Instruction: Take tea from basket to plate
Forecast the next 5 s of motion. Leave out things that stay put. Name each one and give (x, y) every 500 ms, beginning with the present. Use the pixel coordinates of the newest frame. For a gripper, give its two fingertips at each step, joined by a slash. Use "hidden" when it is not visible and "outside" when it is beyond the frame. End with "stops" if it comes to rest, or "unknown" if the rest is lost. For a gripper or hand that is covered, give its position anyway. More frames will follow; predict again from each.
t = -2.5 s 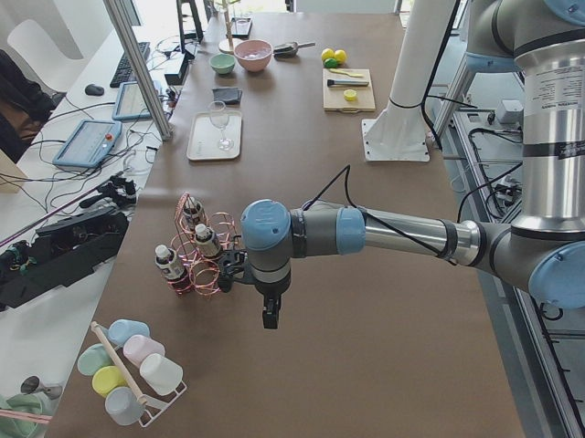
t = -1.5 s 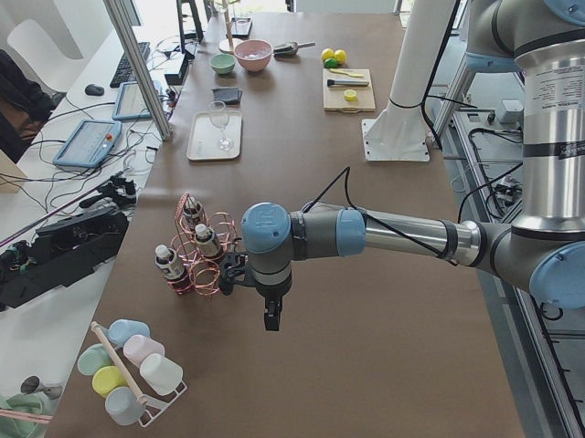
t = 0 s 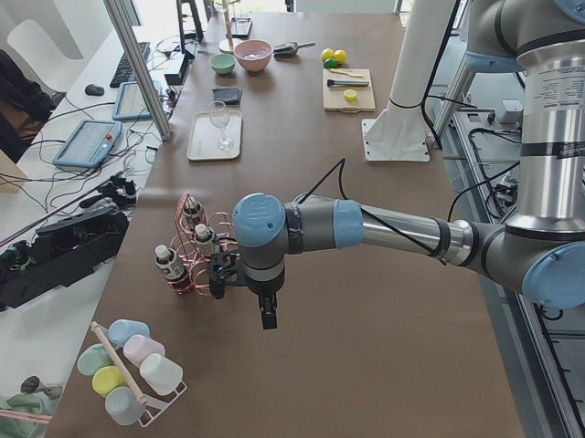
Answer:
copper wire basket: (204, 249) (204, 249) (204, 249) (204, 249) (204, 249) (204, 249) (206, 247) (211, 241) (216, 235) (243, 199) (272, 161)
tea bottle with white cap: (195, 217) (195, 217) (195, 217) (195, 217) (195, 217) (195, 217) (196, 215) (198, 211) (200, 207) (229, 173) (259, 136)
tea bottle with white cap: (173, 269) (173, 269) (173, 269) (173, 269) (173, 269) (173, 269) (176, 267) (182, 261) (189, 256) (220, 218) (251, 176)
tea bottle with white cap: (210, 245) (210, 245) (210, 245) (210, 245) (210, 245) (210, 245) (213, 243) (218, 236) (224, 230) (253, 193) (283, 155)
robot's left gripper: (269, 322)/(267, 286) (245, 280)/(224, 253) (207, 247)/(179, 229) (177, 223)/(144, 214) (183, 212)/(150, 211) (189, 212)/(159, 213) (191, 214)/(170, 215) (185, 214)/(178, 215) (195, 199)/(188, 200) (232, 157)/(224, 158) (266, 105)/(259, 105)

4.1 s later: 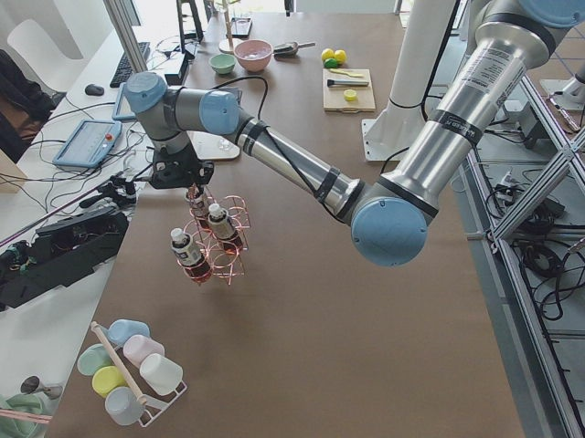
copper wire basket: (217, 234) (251, 189) (272, 158) (275, 147) (277, 135) (278, 128) (278, 126) (280, 125) (286, 125) (292, 124) (296, 125)
tea bottle with white cap: (200, 206) (237, 163) (260, 133) (263, 122) (265, 111) (266, 105) (266, 104) (267, 103) (272, 103) (277, 103) (281, 104)
tea bottle with white cap: (190, 255) (228, 207) (252, 173) (257, 159) (261, 146) (264, 138) (265, 136) (267, 135) (274, 135) (281, 134) (285, 135)
tea bottle with white cap: (225, 228) (261, 183) (283, 152) (286, 141) (288, 129) (288, 123) (288, 121) (289, 120) (295, 119) (300, 117) (305, 118)
robot's left gripper: (202, 192)/(195, 193) (241, 145)/(234, 145) (267, 95)/(260, 95) (276, 70)/(270, 71) (280, 76)/(274, 77) (284, 84)/(279, 85) (285, 86)/(279, 87) (286, 82)/(281, 83) (292, 85)/(287, 87) (295, 83)/(289, 84) (297, 82)/(292, 84)
robot's right gripper: (288, 19)/(289, 11) (288, 19)/(289, 12) (287, 21)/(287, 15) (282, 26)/(279, 21) (281, 33)/(275, 30) (283, 40)/(274, 37) (286, 50)/(275, 48) (290, 54)/(276, 53) (298, 80)/(283, 77) (295, 83)/(279, 79) (291, 85)/(275, 81)

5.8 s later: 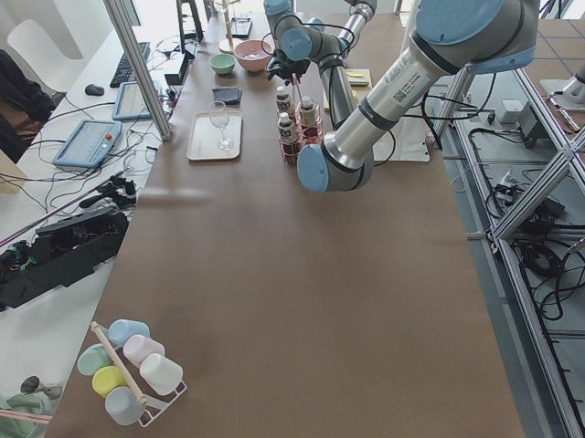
copper wire basket: (299, 127) (299, 127) (299, 128) (299, 128) (299, 128) (299, 128) (297, 128) (288, 130) (279, 132) (267, 141) (244, 173)
tea bottle with white cap: (284, 107) (284, 107) (284, 108) (285, 108) (285, 108) (287, 103) (287, 93) (270, 75) (254, 57) (241, 44) hidden
tea bottle with white cap: (289, 138) (289, 138) (289, 138) (289, 138) (289, 138) (288, 138) (285, 138) (275, 142) (266, 145) (252, 156) (226, 189)
tea bottle with white cap: (309, 120) (309, 120) (309, 120) (309, 120) (309, 120) (309, 121) (307, 122) (298, 125) (289, 128) (277, 138) (255, 169)
robot's left gripper: (298, 84)/(293, 85) (298, 84)/(293, 86) (298, 85)/(293, 86) (298, 85)/(293, 87) (298, 85)/(293, 86) (298, 85)/(293, 86) (298, 85)/(293, 87) (298, 85)/(293, 87) (289, 90)/(284, 91) (270, 97)/(264, 98) (246, 127)/(239, 128)
robot's right gripper: (284, 87)/(268, 81) (289, 89)/(273, 84) (290, 93)/(275, 87) (285, 95)/(274, 90) (282, 95)/(276, 92) (283, 90)/(278, 88) (286, 77)/(281, 75) (276, 52)/(271, 50) (256, 38)/(251, 35) (229, 45)/(225, 42) (201, 51)/(198, 47)

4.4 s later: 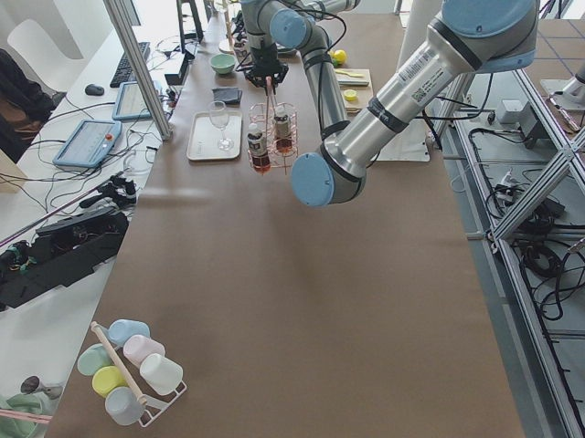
copper wire basket: (272, 133) (250, 165) (228, 197) (208, 217) (190, 236) (189, 243) (188, 249) stops
tea bottle with white cap: (241, 44) hidden hidden hidden (216, 96) (218, 100) (219, 104) stops
tea bottle with white cap: (259, 148) (233, 180) (207, 213) (185, 235) (165, 255) (167, 262) (169, 269) stops
tea bottle with white cap: (282, 130) (260, 161) (238, 192) (219, 212) (199, 230) (201, 235) (202, 240) (199, 243) stops
robot's left gripper: (274, 95)/(268, 96) (253, 117)/(247, 118) (227, 152)/(220, 153) (191, 184)/(184, 185) (176, 201)/(169, 201) (165, 217)/(158, 217) (168, 217)/(148, 217) (173, 220)/(139, 217) (215, 231)/(182, 226) (256, 250)/(229, 235) (265, 266)/(250, 241)
robot's right gripper: (237, 42)/(233, 39) (207, 49)/(204, 46) (200, 63)/(198, 60) (206, 75)/(205, 72) (210, 81)/(208, 78) (213, 85)/(211, 82) (217, 87)/(212, 79) (226, 83)/(219, 75) (245, 78)/(236, 71) (267, 71)/(257, 65) (272, 49)/(265, 46)

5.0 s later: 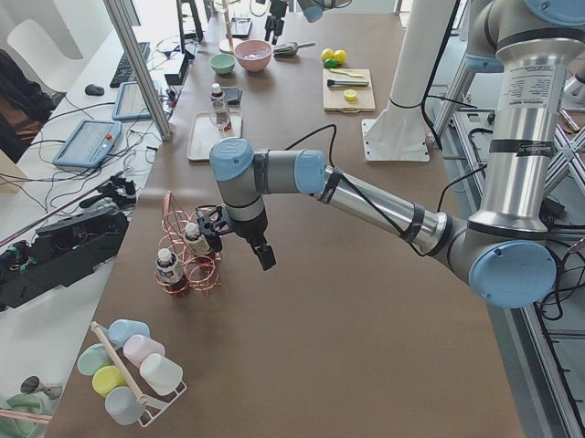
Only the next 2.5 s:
robot's left gripper: (266, 268)/(251, 243) (273, 295)/(263, 266) (275, 302)/(272, 272) (276, 305)/(278, 274) (281, 303)/(285, 271) (282, 300)/(286, 268)
robot's right gripper: (273, 48)/(266, 44) (284, 37)/(280, 32) (290, 22)/(290, 15) (300, 17)/(302, 8) stops

